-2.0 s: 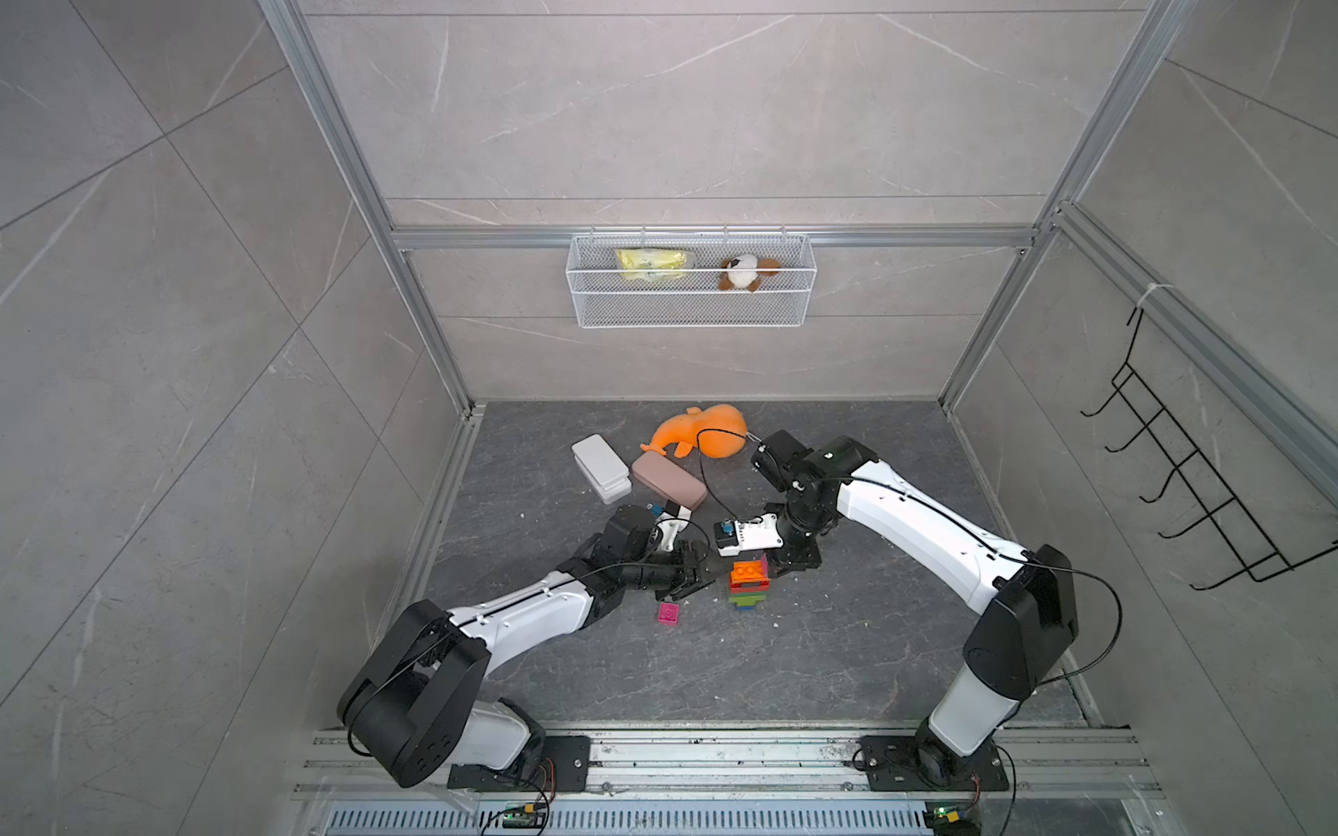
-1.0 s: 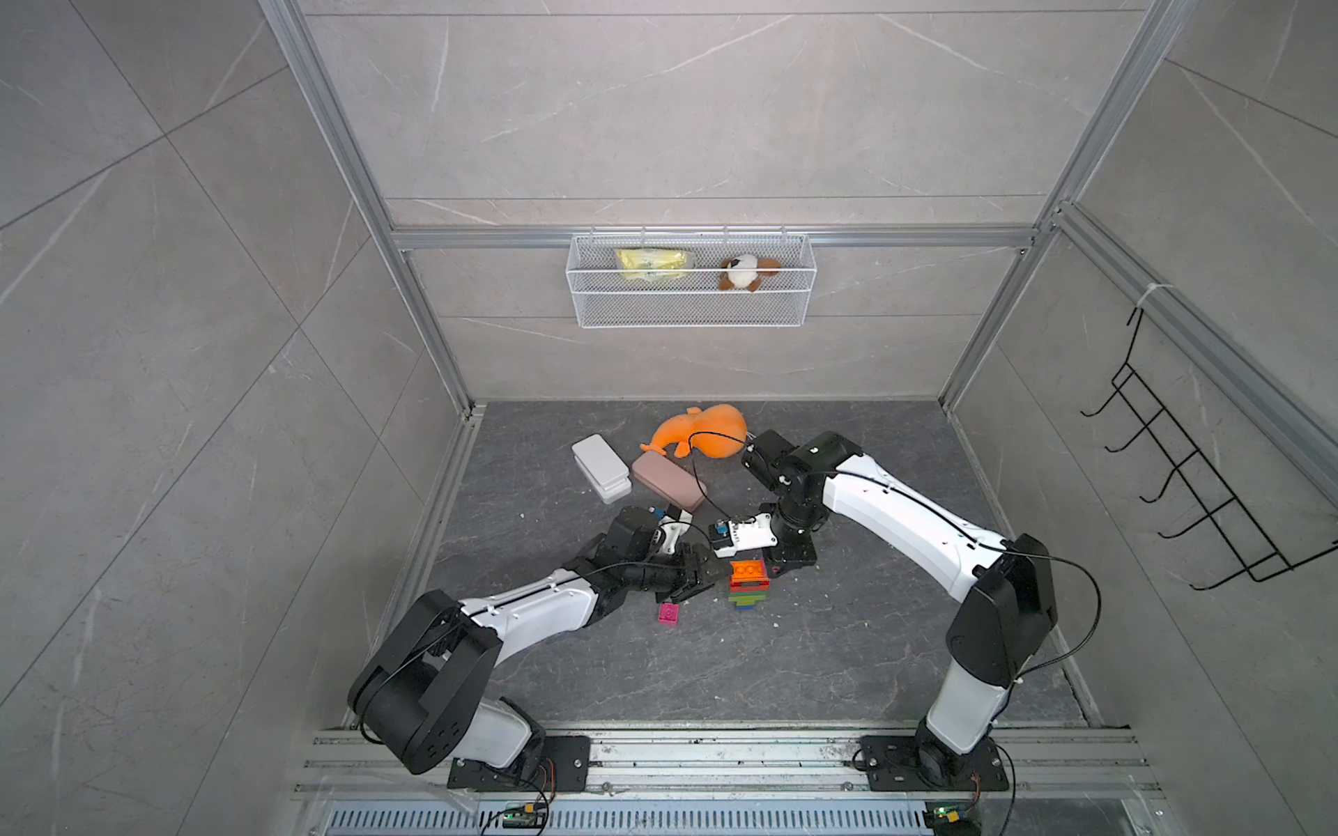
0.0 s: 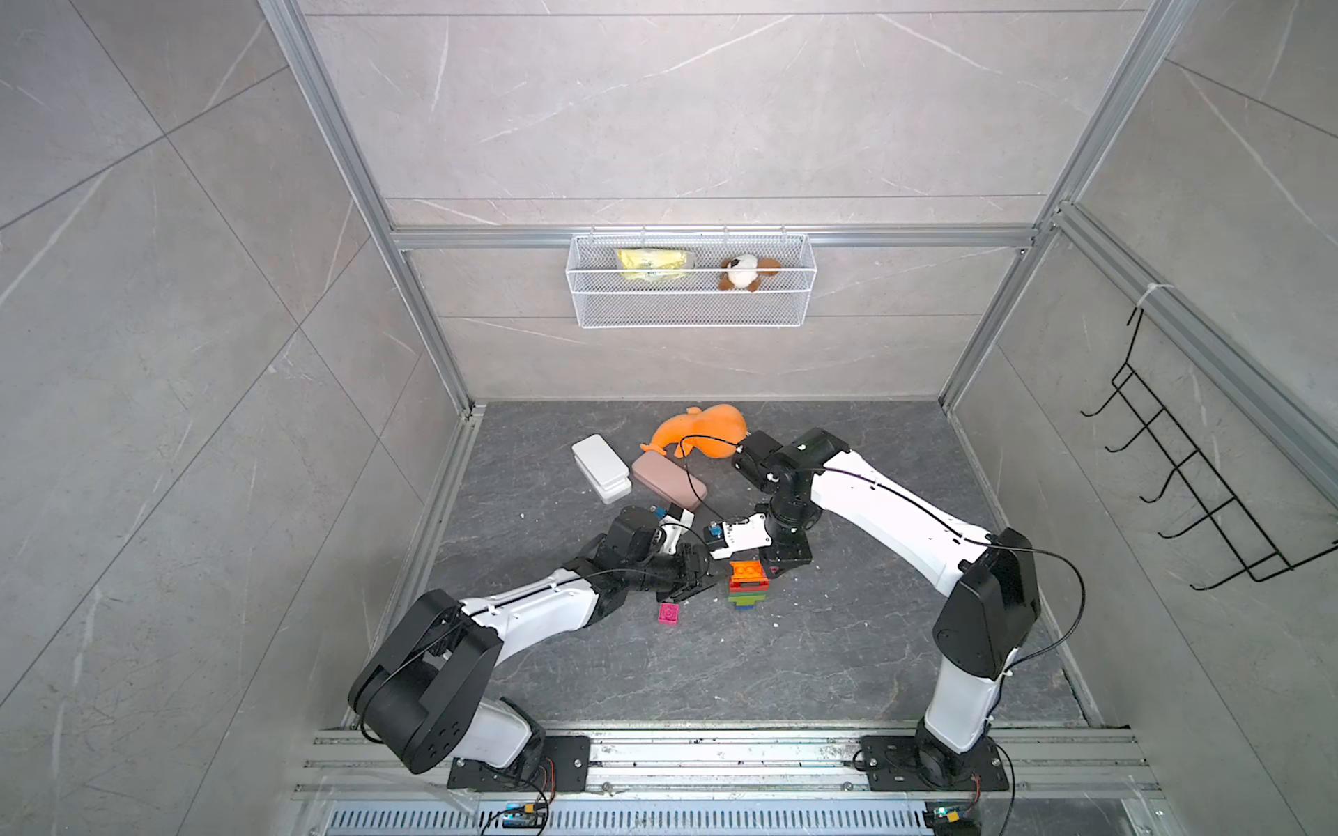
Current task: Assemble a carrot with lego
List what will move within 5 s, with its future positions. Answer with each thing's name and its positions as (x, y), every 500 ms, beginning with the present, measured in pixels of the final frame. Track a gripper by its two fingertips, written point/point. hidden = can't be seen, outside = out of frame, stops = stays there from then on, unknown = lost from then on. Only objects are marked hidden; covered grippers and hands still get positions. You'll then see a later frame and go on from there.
robot's left gripper: (715, 580)/(732, 571) (715, 582)/(731, 573) (714, 582)/(730, 574) (713, 581)/(729, 573) (711, 582)/(727, 575) (713, 584)/(728, 578) (713, 583)/(728, 578) (712, 583)/(729, 577) (709, 585)/(730, 578) (691, 566)/(720, 565) (639, 574)/(665, 607)
robot's right gripper: (772, 576)/(768, 559) (771, 578)/(768, 561) (771, 579)/(768, 562) (770, 580)/(767, 563) (767, 582)/(765, 564) (767, 582)/(765, 564) (767, 582)/(764, 564) (768, 583)/(766, 563) (768, 586)/(766, 558) (770, 559)/(774, 525) (780, 539)/(799, 514)

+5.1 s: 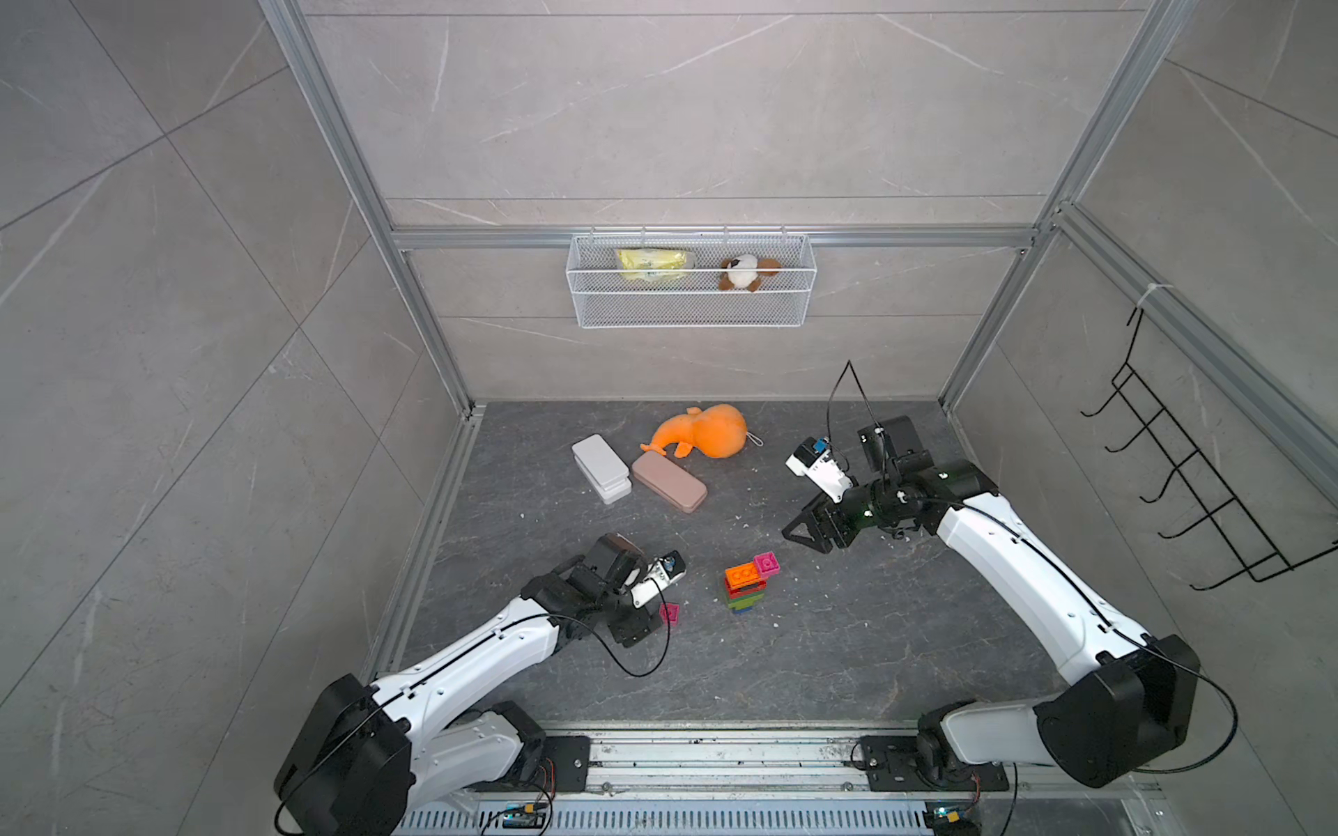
pink lego brick: (667, 614) (667, 614) (667, 614) (669, 612) (671, 610) (685, 591) (715, 562) hidden (753, 554) stops
robot's left gripper: (638, 581)/(658, 620) (653, 590)/(658, 633) (668, 601)/(670, 626) (666, 600)/(668, 626) (665, 607)/(667, 625) (676, 580)/(681, 597) (712, 563)/(723, 579) (709, 568)/(721, 583) (716, 566)/(729, 581) stops
robot's right gripper: (784, 534)/(804, 512) (786, 529)/(805, 510) (787, 531)/(806, 513) (786, 533)/(804, 517) (785, 534)/(802, 519) (786, 534)/(804, 522) (780, 550)/(792, 549) (776, 553)/(793, 556) (770, 553)/(784, 564) stops

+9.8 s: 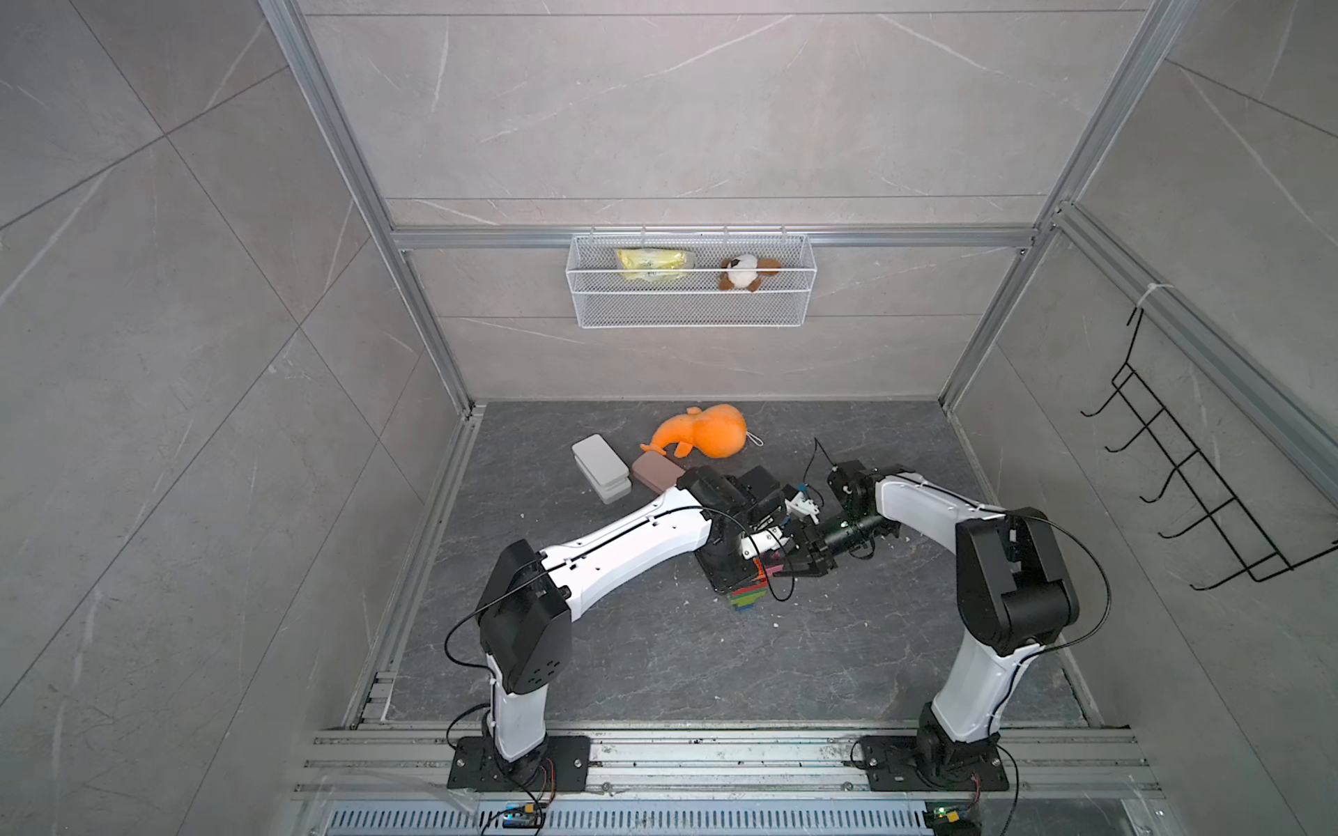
robot's left gripper: (721, 570)/(731, 586) (721, 567)/(730, 584) (720, 567)/(730, 584) (723, 568)/(731, 584) (723, 566)/(731, 583) (723, 564)/(731, 581) (725, 562)/(732, 579) (730, 559)/(739, 576) (697, 551)/(706, 567) (645, 604)/(656, 617) (652, 594)/(664, 606)
robot's right gripper: (764, 563)/(774, 574) (763, 561)/(773, 572) (762, 562)/(772, 573) (763, 561)/(773, 573) (763, 561)/(773, 573) (763, 559)/(774, 571) (763, 559)/(774, 571) (762, 555)/(772, 569) (777, 540)/(786, 554) (797, 531)/(810, 541) (796, 532)/(810, 543)

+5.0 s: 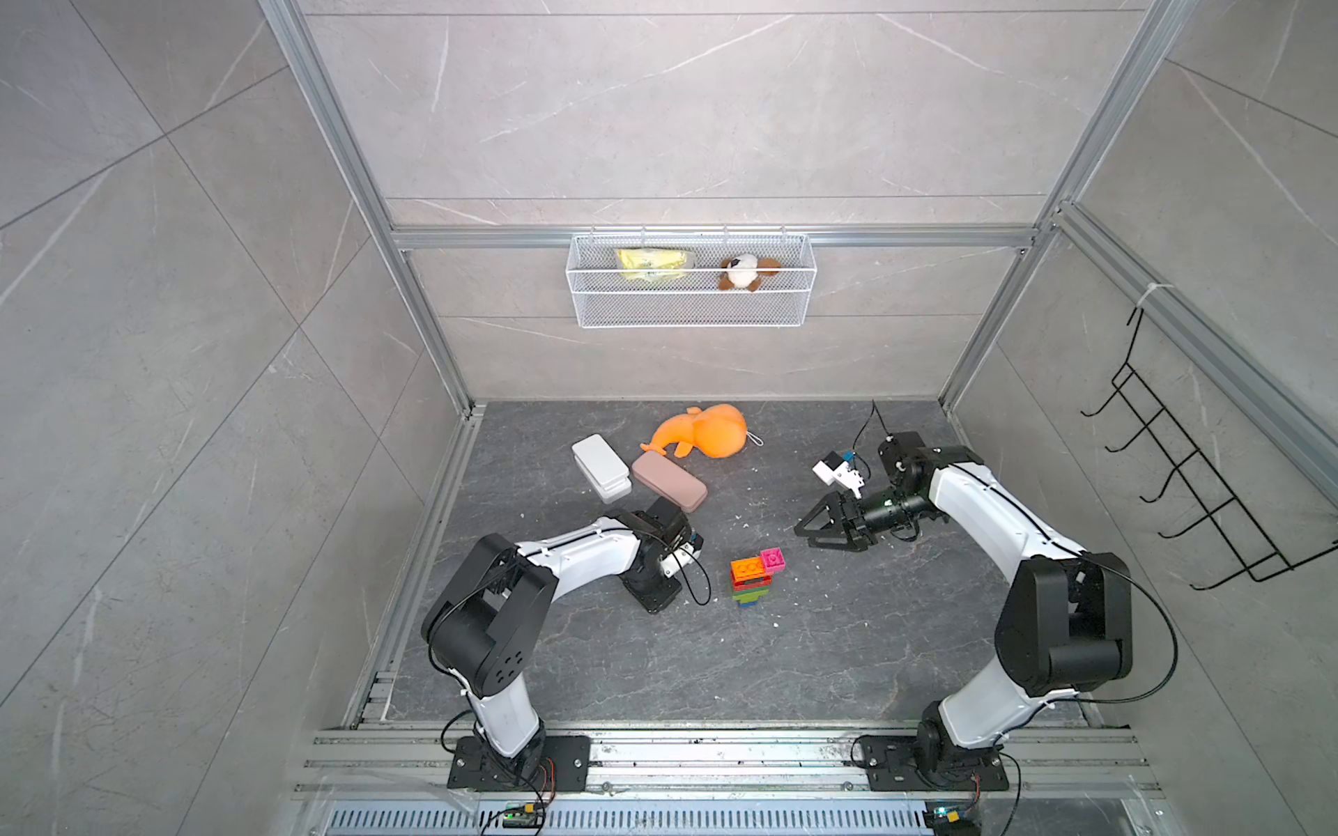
pink lego brick: hidden (669, 587) hidden hidden hidden (692, 533) hidden hidden hidden hidden hidden
robot's left gripper: (652, 594)/(664, 606) (648, 592)/(667, 612) (655, 583)/(671, 599) (658, 584)/(670, 596) (660, 582)/(671, 593) (671, 539)/(683, 552) (724, 550)/(732, 567) (732, 556)/(739, 573) stops
robot's right gripper: (796, 532)/(810, 543) (796, 533)/(809, 544) (796, 534)/(809, 545) (796, 534)/(809, 545) (796, 535)/(809, 545) (789, 537)/(800, 548) (778, 556)/(789, 569) (772, 562)/(782, 573) stops

